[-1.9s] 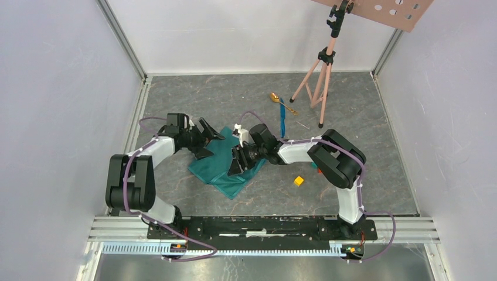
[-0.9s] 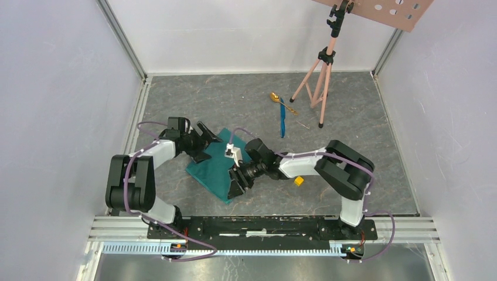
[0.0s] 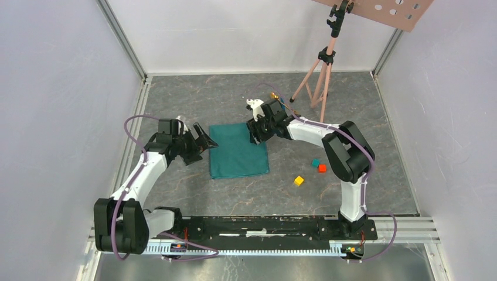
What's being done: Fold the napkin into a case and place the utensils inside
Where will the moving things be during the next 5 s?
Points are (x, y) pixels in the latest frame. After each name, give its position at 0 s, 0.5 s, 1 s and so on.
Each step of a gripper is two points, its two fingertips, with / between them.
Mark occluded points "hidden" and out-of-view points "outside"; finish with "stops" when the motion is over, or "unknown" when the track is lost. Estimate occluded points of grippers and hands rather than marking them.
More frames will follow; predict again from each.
teal cloth napkin: (238, 151) (238, 150) (240, 150) (240, 151) (240, 151) (240, 151) (240, 151) (239, 151) (238, 148) (237, 143) (237, 134)
robot's left gripper: (203, 157)/(217, 146) (212, 172)/(226, 163) (209, 180)/(223, 170) (212, 185)/(222, 173) (213, 185)/(221, 173) (213, 185)/(221, 174) (216, 182)/(220, 177) (216, 180)/(217, 179) (216, 160)/(216, 160) (208, 102)/(208, 102) (209, 85)/(209, 85)
robot's right gripper: (251, 141)/(259, 135) (262, 162)/(273, 158) (272, 170)/(280, 172) (269, 169)/(274, 171) (270, 170)/(272, 171) (270, 170)/(270, 170) (270, 170)/(270, 170) (270, 171)/(270, 171) (262, 158)/(262, 158) (247, 103)/(247, 103) (244, 85)/(244, 85)

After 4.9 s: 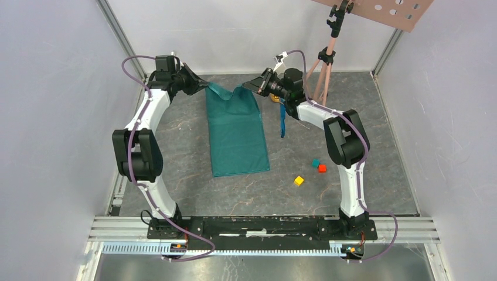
teal cloth napkin: (237, 133) (237, 140) (238, 145) (238, 148) (238, 148) (238, 148) (238, 148) (238, 149) (238, 150) stops
robot's left gripper: (208, 84)/(208, 84) (211, 105)/(211, 105) (214, 159)/(214, 159) (217, 168)/(217, 168) (216, 171)/(216, 171) (215, 173)/(215, 173) (216, 175)/(216, 175) (216, 175)/(216, 175) (215, 176)/(215, 176) (211, 176)/(215, 172) (217, 169)/(222, 165)
robot's right gripper: (244, 85)/(244, 85) (251, 104)/(251, 104) (262, 141)/(262, 141) (265, 155)/(265, 155) (266, 158)/(266, 158) (267, 159)/(267, 159) (267, 161)/(267, 161) (267, 163)/(267, 163) (267, 166)/(267, 166) (271, 169)/(274, 168) (260, 164)/(264, 163)

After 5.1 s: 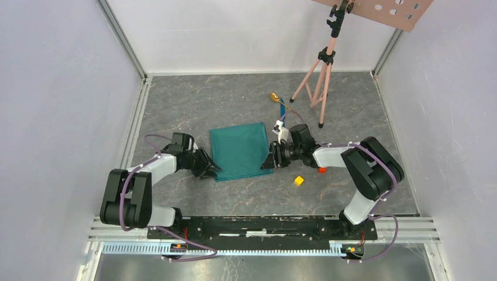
robot's left gripper: (217, 174)/(221, 170) (217, 174)/(222, 169) (218, 178)/(220, 175) (219, 178)/(220, 176) (218, 178)/(220, 176) (217, 178)/(220, 175) (218, 144)/(222, 140) (215, 136)/(219, 132) (212, 138)/(215, 134) (214, 138)/(220, 133) (219, 174)/(225, 169)
robot's right gripper: (261, 168)/(265, 167) (244, 153)/(251, 150) (212, 148)/(218, 148) (207, 151)/(212, 152) (199, 137)/(205, 138) (202, 121)/(210, 120) (231, 113)/(240, 112) (236, 129)/(244, 129) (246, 125)/(254, 125) (253, 122)/(264, 120) (258, 166)/(266, 163)

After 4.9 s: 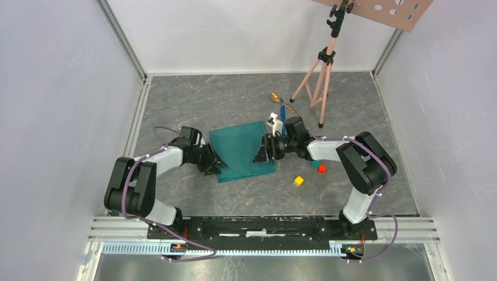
robot's left gripper: (221, 171)/(227, 166) (215, 174)/(221, 169) (215, 180)/(220, 177) (217, 182)/(218, 181) (215, 183)/(216, 183) (214, 183)/(216, 182) (213, 183)/(217, 180) stops
robot's right gripper: (254, 160)/(262, 158) (263, 168)/(272, 164) (272, 167)/(278, 165) (271, 170)/(274, 169) (273, 172)/(275, 170) (274, 172)/(278, 170) (274, 169)/(281, 164) (271, 171)/(277, 169) (269, 171)/(274, 169) stops

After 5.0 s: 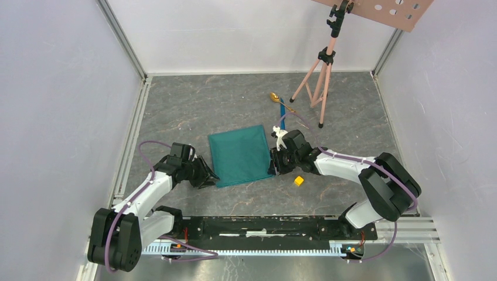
robot's right gripper: (268, 173)/(272, 171) (268, 173)/(271, 172) (268, 171)/(269, 171) (263, 170)/(263, 170) (231, 150)/(231, 150) (217, 143)/(217, 143) (212, 136)/(212, 136) stops

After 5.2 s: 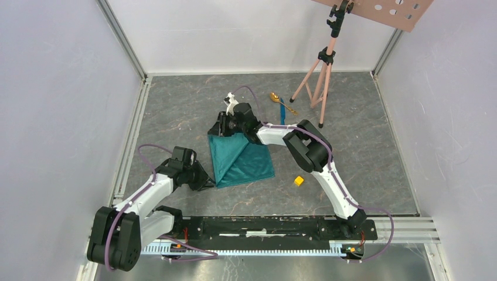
robot's left gripper: (213, 185)/(215, 183) (206, 180)/(212, 174) (219, 141)/(229, 133) (214, 138)/(222, 130) (211, 139)/(219, 131) (211, 139)/(218, 131) (211, 139)/(218, 132) (209, 140)/(218, 131) (217, 159)/(225, 152) (222, 174)/(228, 168) (218, 183)/(225, 177)
robot's right gripper: (209, 133)/(212, 133) (226, 114)/(234, 112) (245, 124)/(253, 123) (243, 125)/(250, 125) (244, 128)/(251, 128) (249, 121)/(259, 119) (231, 137)/(239, 136) (243, 132)/(251, 131) (232, 140)/(238, 139) stops

